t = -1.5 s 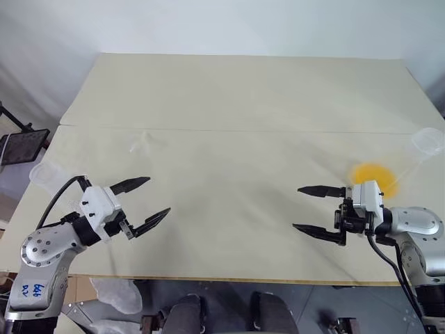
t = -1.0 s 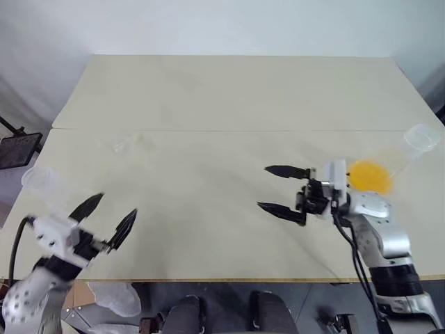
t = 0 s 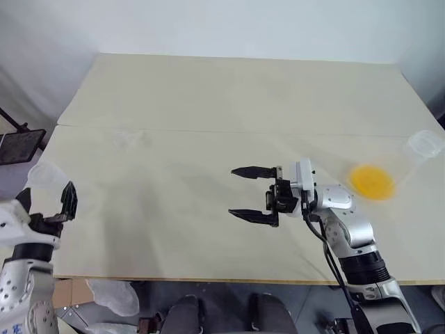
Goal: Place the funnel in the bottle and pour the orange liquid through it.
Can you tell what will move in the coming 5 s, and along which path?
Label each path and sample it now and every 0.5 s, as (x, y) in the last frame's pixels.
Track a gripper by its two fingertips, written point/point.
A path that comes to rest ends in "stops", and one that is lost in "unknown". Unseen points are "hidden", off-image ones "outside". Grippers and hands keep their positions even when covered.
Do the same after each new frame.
translucent conical flask: (70, 190) (126, 181) (183, 173) (228, 166) (226, 165) stops
small clear funnel: (133, 141) (133, 141) (133, 141) (133, 141) (133, 141) (133, 141) (133, 141) (133, 141) (133, 141) (156, 134) (195, 128)
left gripper: (30, 187)/(71, 181) (103, 172)/(133, 175) (176, 156)/(195, 169) (234, 142)/(245, 166) (157, 171)/(180, 186) (80, 201)/(115, 206) (90, 170)/(124, 174) (118, 140)/(147, 144) (133, 141)/(144, 143) (153, 135)/(157, 137) (185, 130)/(189, 133)
right gripper: (231, 172)/(228, 211) (254, 176)/(245, 212) (278, 180)/(262, 212) (297, 183)/(275, 213) (276, 173)/(260, 206) (256, 163)/(244, 199) (246, 163)/(236, 197) (248, 162)/(236, 196) (251, 161)/(237, 195) (264, 162)/(248, 194) (285, 164)/(265, 194)

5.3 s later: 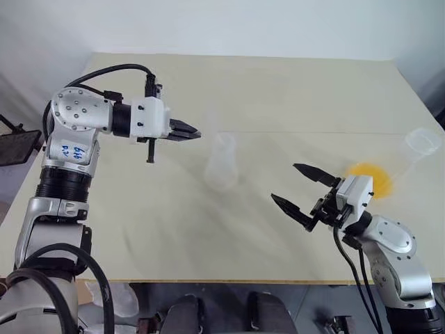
small clear funnel: (212, 127) (220, 135) (223, 138) stops
left gripper: (198, 131)/(202, 135) (216, 128)/(214, 152) (183, 142)/(192, 171) (174, 157)/(190, 185) (188, 163)/(202, 193) (190, 165)/(205, 196) (190, 164)/(205, 195) stops
right gripper: (293, 164)/(270, 193) (294, 166)/(271, 194) (347, 168)/(315, 187) (420, 190)/(388, 193) (441, 172)/(406, 170) (435, 137)/(393, 134) (439, 140)/(395, 135) (444, 145)/(402, 140) (443, 141)/(405, 135) (439, 143)/(399, 137) (436, 144)/(394, 137)

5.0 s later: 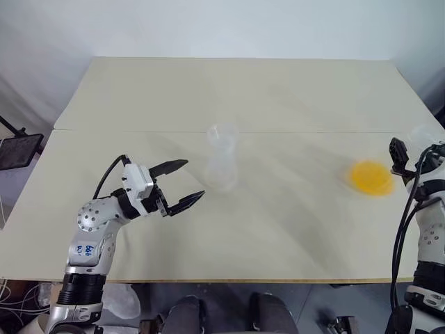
large clear plastic bottle: (391, 162) (391, 161) (365, 149) (298, 123) (283, 95) (270, 83) (260, 82) (258, 80) (255, 81) (256, 79) (256, 77)
left gripper: (188, 161)/(205, 191) (188, 160)/(205, 190) (187, 158)/(205, 188) (185, 159)/(204, 188) (185, 160)/(204, 190) (177, 165)/(199, 191) (178, 163)/(202, 188) (179, 162)/(204, 186) (180, 160)/(205, 184) (182, 158)/(207, 183) (185, 157)/(210, 181)
right gripper: (436, 144)/(394, 137) (429, 136)/(391, 130) (400, 121)/(362, 118) (296, 91)/(274, 112) (258, 75)/(248, 111) (238, 74)/(235, 109) (225, 77)/(227, 109) (222, 79)/(225, 109) (218, 84)/(222, 112) stops

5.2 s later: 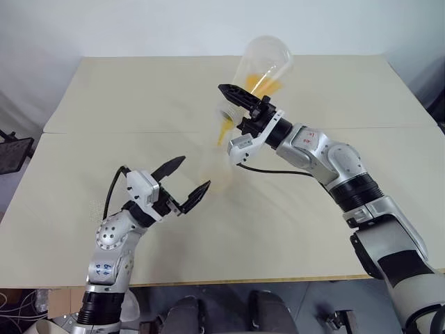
large clear plastic bottle: (257, 77) (257, 74) (258, 73) (257, 70) (255, 68) (257, 66) (258, 65) (259, 63) (257, 63) (255, 62) (282, 85)
left gripper: (186, 156)/(211, 180) (187, 155)/(211, 179) (187, 154)/(211, 178) (188, 152)/(213, 176) (188, 150)/(214, 175) (189, 148)/(215, 175) (187, 146)/(214, 172) (186, 145)/(213, 170) (184, 150)/(211, 175) (184, 150)/(211, 175) (183, 155)/(209, 180)
right gripper: (218, 86)/(223, 113) (219, 84)/(224, 111) (219, 83)/(224, 110) (218, 82)/(223, 109) (213, 82)/(220, 109) (216, 81)/(222, 109) (216, 80)/(223, 107) (216, 79)/(223, 106) (215, 79)/(222, 107) (213, 74)/(220, 104) (264, 66)/(252, 96)

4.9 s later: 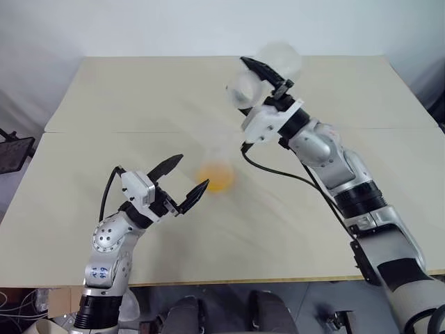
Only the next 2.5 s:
large clear plastic bottle: (266, 73) (347, 131) (402, 157) (413, 172) stops
right gripper: (240, 57)/(232, 93) (362, 103)/(334, 109) (433, 127)/(410, 123) (444, 141)/(421, 137) outside (444, 87)/(421, 81)

